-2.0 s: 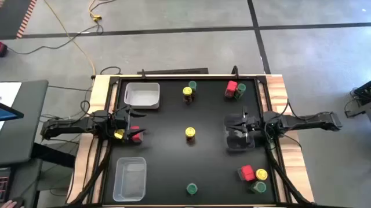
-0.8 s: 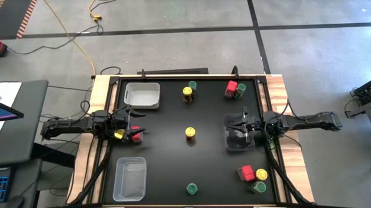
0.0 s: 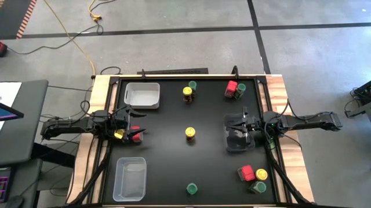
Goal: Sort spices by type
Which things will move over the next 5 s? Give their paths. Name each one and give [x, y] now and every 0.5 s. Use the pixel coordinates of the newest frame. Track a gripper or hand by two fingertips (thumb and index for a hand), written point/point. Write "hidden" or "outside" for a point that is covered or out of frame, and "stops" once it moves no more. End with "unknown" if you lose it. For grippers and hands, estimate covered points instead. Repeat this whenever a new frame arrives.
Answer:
robot's left gripper: [147, 117]/[147, 130] [147, 117]/[147, 130] [147, 117]/[147, 130] [147, 117]/[147, 130] [147, 117]/[147, 130] [145, 113]/[145, 125] [146, 108]/[147, 121] [145, 104]/[147, 118] [148, 106]/[152, 120] [147, 111]/[153, 123] [138, 112]/[147, 123]

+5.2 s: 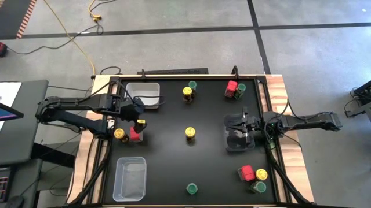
yellow-lidded spice jar: [122, 136] [122, 136] [122, 136] [122, 136] [122, 136] [122, 136] [122, 136] [123, 136] [125, 131] [130, 115] [136, 99]
robot's left gripper: [139, 111]/[146, 124] [123, 118]/[124, 133] [121, 124]/[120, 139] [120, 125]/[117, 140] [121, 126]/[118, 139] [120, 126]/[117, 140] [121, 127]/[118, 140] [120, 129]/[119, 137] [120, 128]/[121, 136] [120, 113]/[123, 121] [133, 91]/[135, 99]

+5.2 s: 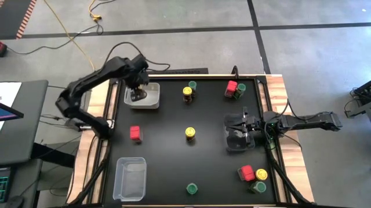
robot's left gripper: [137, 87]/[139, 94] [136, 85]/[138, 92] [136, 86]/[138, 92] [135, 86]/[138, 93] [136, 85]/[138, 92] [136, 85]/[139, 92] [135, 84]/[139, 92] [134, 82]/[138, 90] [132, 81]/[137, 89] [134, 78]/[138, 88] [133, 73]/[137, 85]

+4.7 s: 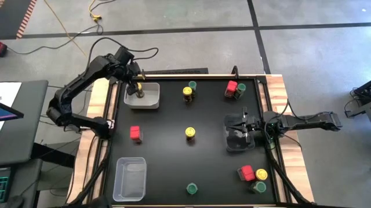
robot's left gripper: [134, 76]/[138, 86] [133, 73]/[137, 84] [144, 75]/[149, 85] [161, 95]/[162, 107] [156, 105]/[157, 117] [152, 105]/[152, 117] [152, 106]/[152, 117] [151, 107]/[152, 118] stops
robot's right gripper: [228, 127]/[228, 126] [228, 127]/[228, 126] [228, 126]/[228, 125] [228, 125]/[228, 124] [233, 102]/[233, 101] [234, 89]/[234, 88] [242, 89]/[243, 89] [241, 98]/[246, 91] [241, 103]/[245, 91] [243, 99]/[245, 88] [241, 96]/[239, 85]

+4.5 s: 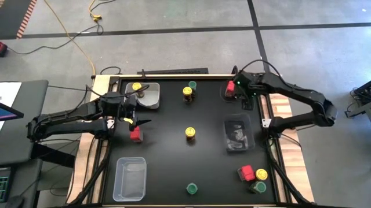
hand on the right: outside outside outside [255, 207]/[263, 199] [255, 207]/[263, 197] [255, 207]/[263, 196] [257, 207]/[265, 196] [260, 207]/[267, 200] [264, 207]/[272, 205] outside outside
robot's right gripper: [243, 99]/[245, 88] [241, 96]/[239, 85] [245, 93]/[240, 83] [244, 91]/[238, 81] [245, 90]/[239, 81] [245, 93]/[239, 84] [245, 92]/[240, 84] [244, 94]/[240, 89] [249, 92]/[247, 85] [240, 101]/[241, 93] [244, 123]/[244, 115]

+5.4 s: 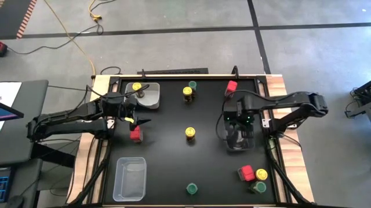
robot's right gripper: [246, 128]/[246, 120] [246, 127]/[245, 119] [244, 127]/[244, 120] [243, 125]/[243, 117] [243, 126]/[242, 118] [243, 126]/[243, 118] [243, 127]/[243, 117] [244, 125]/[242, 114] [234, 118]/[236, 107] [217, 113]/[223, 105] [213, 123]/[221, 115]

